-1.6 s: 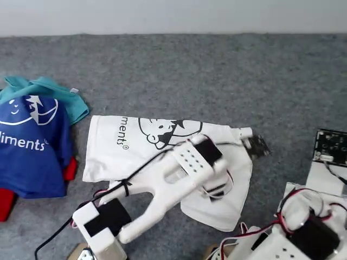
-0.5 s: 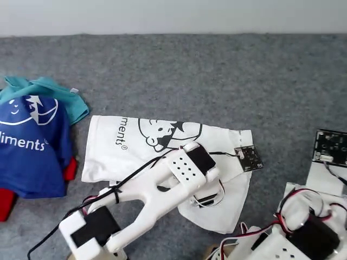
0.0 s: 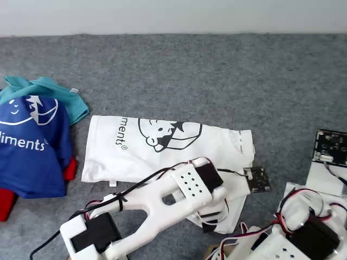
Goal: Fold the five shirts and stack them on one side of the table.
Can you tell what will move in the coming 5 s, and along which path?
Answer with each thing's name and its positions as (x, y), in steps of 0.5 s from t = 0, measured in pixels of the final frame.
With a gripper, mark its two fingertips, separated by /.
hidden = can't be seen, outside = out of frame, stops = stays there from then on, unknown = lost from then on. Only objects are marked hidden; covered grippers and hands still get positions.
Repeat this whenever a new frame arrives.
white printed T-shirt: (174, 162) (174, 161) (174, 161) (172, 158) (169, 154) stops
left gripper: (208, 229)/(205, 201) (209, 223)/(207, 205) (210, 216)/(208, 208) (210, 195)/(208, 190) (207, 176)/(204, 171) (205, 168)/(201, 160) (204, 163)/(199, 151) (203, 158)/(196, 143) (199, 151)/(191, 136) (199, 148)/(191, 135) (215, 159)/(207, 144)

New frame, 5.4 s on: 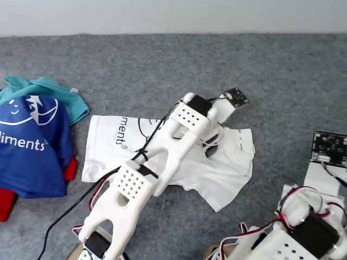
left gripper: (208, 157)/(200, 144) (207, 147)/(199, 133) (218, 151)/(210, 137) (224, 175)/(217, 157) (219, 207)/(214, 182) (220, 197)/(215, 178) (221, 178)/(217, 167) (219, 160)/(215, 154) (207, 146)/(197, 133) (216, 152)/(207, 138) (217, 158)/(209, 145)

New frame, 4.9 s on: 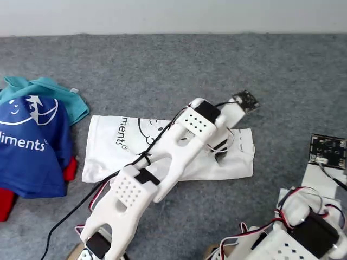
white printed T-shirt: (166, 151) (166, 151) (165, 151) (165, 151) (165, 151) (165, 151) (165, 151) (164, 150) (162, 149) (167, 149) (182, 150)
left gripper: (219, 161)/(209, 148) (212, 142)/(205, 134) (190, 165)/(186, 157) (200, 158)/(195, 150) (171, 147)/(163, 141) (142, 136)/(132, 131) (118, 128)/(107, 125) (111, 132)/(102, 130) (104, 137)/(98, 135) (119, 140)/(114, 138) (164, 143)/(160, 140)

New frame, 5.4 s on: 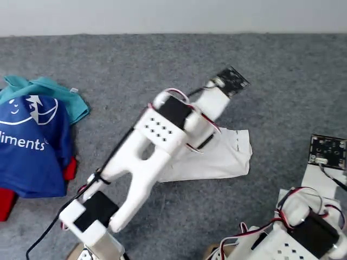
white printed T-shirt: (194, 151) (199, 152) (204, 152) (205, 153) stops
left gripper: (201, 146)/(197, 141) (217, 138)/(210, 132) (224, 135)/(215, 127) (195, 148)/(189, 142) (205, 167)/(201, 161) (208, 158)/(203, 152) (194, 150)/(189, 143) (208, 167)/(203, 160) (201, 173)/(196, 168) (139, 153)/(131, 148) (86, 154)/(75, 151)
right gripper: (288, 209)/(297, 211) (288, 209)/(297, 211) (288, 209)/(297, 211) (288, 209)/(297, 211) (288, 209)/(297, 211) (288, 209)/(296, 212) (287, 209)/(296, 212) (287, 209)/(296, 212) (281, 205)/(289, 206) (266, 194)/(272, 192) (245, 183)/(251, 179)

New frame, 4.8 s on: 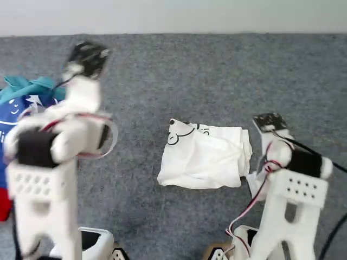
left gripper: (102, 140)/(92, 136) (61, 174)/(50, 174) (64, 181)/(53, 181) stops
right gripper: (256, 187)/(262, 183) (228, 175)/(234, 172) (216, 171)/(222, 167) (240, 179)/(246, 174) (247, 169)/(253, 165) (219, 140)/(225, 136) (203, 147)/(209, 143) (219, 158)/(225, 154) (226, 160)/(232, 156) (232, 179)/(238, 173) (229, 184)/(236, 178)

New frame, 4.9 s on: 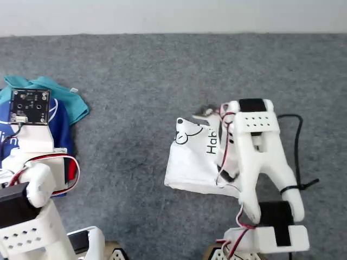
left gripper: (67, 181)/(56, 181) (67, 181)/(56, 181) (67, 181)/(56, 181) (61, 182)/(50, 183) (43, 186)/(32, 190) stops
right gripper: (229, 180)/(235, 174) (229, 199)/(236, 193) (222, 174)/(230, 168) (213, 148)/(220, 142) (193, 132)/(200, 126) (213, 135)/(222, 130) (231, 140)/(241, 136) (236, 141)/(247, 139) (239, 140)/(250, 138) (236, 147)/(242, 146) (240, 139)/(245, 138)

